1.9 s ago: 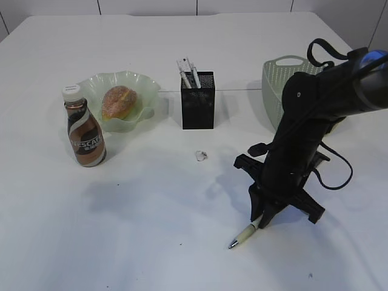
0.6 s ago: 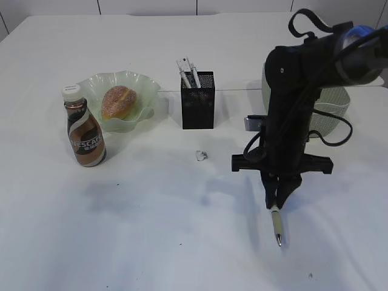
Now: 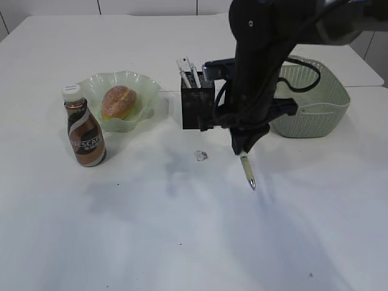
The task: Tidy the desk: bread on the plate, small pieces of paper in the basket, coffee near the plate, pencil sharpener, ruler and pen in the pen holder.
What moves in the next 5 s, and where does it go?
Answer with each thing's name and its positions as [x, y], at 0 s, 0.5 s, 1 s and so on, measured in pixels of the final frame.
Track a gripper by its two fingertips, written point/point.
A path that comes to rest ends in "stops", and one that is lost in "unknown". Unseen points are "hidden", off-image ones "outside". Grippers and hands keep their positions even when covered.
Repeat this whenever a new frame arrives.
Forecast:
cream pen with silver tip: [244, 157] [229, 87] [214, 16] [204, 16] [194, 31] [195, 49] [197, 62] [197, 71] [198, 81] [198, 88] [196, 90]
robot's left gripper: outside outside outside outside outside/[3, 120] outside/[5, 114] outside/[5, 114] outside/[6, 113] outside/[8, 110] outside/[10, 103] outside/[21, 82]
robot's right gripper: [241, 149]/[247, 148] [237, 56]/[242, 54] [208, 2]/[213, 0] [204, 10]/[208, 8] [195, 30]/[199, 28] [196, 48]/[200, 46] [199, 60]/[202, 59] [198, 68]/[202, 66] [200, 72]/[205, 70] [199, 81]/[215, 76] [212, 58]/[230, 55]

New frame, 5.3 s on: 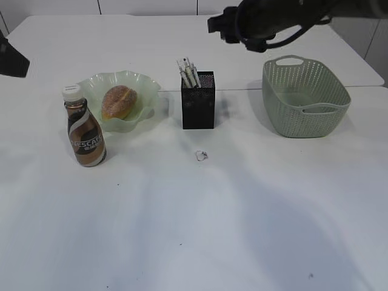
robot's left gripper: outside/[16, 61] outside outside stops
robot's right gripper: [225, 38]/[245, 36] outside outside outside stops

